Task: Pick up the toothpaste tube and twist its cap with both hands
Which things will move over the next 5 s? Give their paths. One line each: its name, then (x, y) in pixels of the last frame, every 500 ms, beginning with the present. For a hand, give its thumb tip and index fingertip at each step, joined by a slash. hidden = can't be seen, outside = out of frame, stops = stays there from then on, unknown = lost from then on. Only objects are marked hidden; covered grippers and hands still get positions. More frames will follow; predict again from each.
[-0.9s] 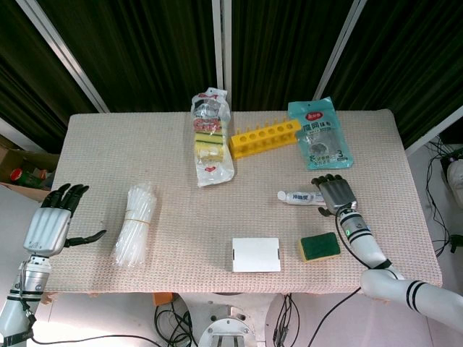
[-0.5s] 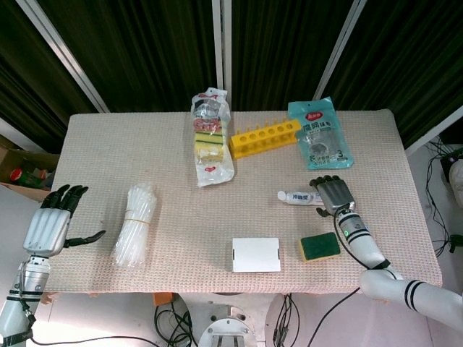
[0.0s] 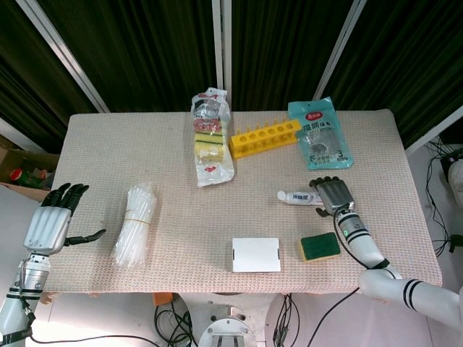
white toothpaste tube: (303, 198) (303, 198) (303, 197) (302, 196) (298, 194) (298, 184) (294, 172) (253, 181) (212, 185) (205, 185) (203, 186)
left robot hand: (106, 231)/(89, 186) (106, 231)/(89, 186) (105, 231)/(89, 186) (104, 231)/(88, 187) (103, 230)/(87, 186) (108, 228)/(93, 183) (119, 218)/(105, 173) (159, 194)/(147, 140) (217, 197)/(217, 139) (236, 194)/(240, 139) (244, 189)/(249, 137)
right robot hand: (316, 209)/(310, 184) (315, 205)/(310, 187) (314, 204)/(309, 188) (313, 202)/(308, 187) (310, 199)/(307, 186) (310, 191)/(309, 179) (302, 181)/(304, 168) (259, 190)/(260, 177) (222, 196)/(222, 181) (213, 196)/(214, 182) (209, 197)/(211, 182)

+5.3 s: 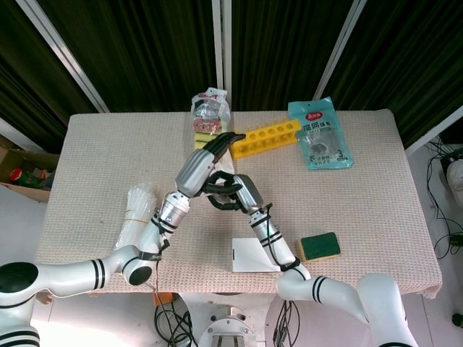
white toothpaste tube: (203, 186) (207, 185) (210, 184) (211, 185) (212, 185) (214, 187) (215, 186) (215, 185) (215, 185) (228, 189) (273, 186)
left robot hand: (242, 187)/(246, 135) (236, 181)/(238, 131) (232, 176)/(232, 128) (229, 172)/(227, 125) (228, 170)/(227, 125) (230, 172)/(231, 127) (235, 179)/(236, 132) (237, 182)/(241, 137) (240, 188)/(245, 143) (216, 170)/(225, 127) (147, 164)/(140, 123)
right robot hand: (209, 197)/(211, 181) (213, 195)/(214, 179) (216, 192)/(217, 177) (218, 192)/(218, 175) (218, 192)/(218, 175) (217, 194)/(219, 177) (217, 196)/(220, 178) (217, 198)/(218, 179) (217, 200)/(218, 180) (229, 199)/(231, 178) (275, 196)/(276, 178)

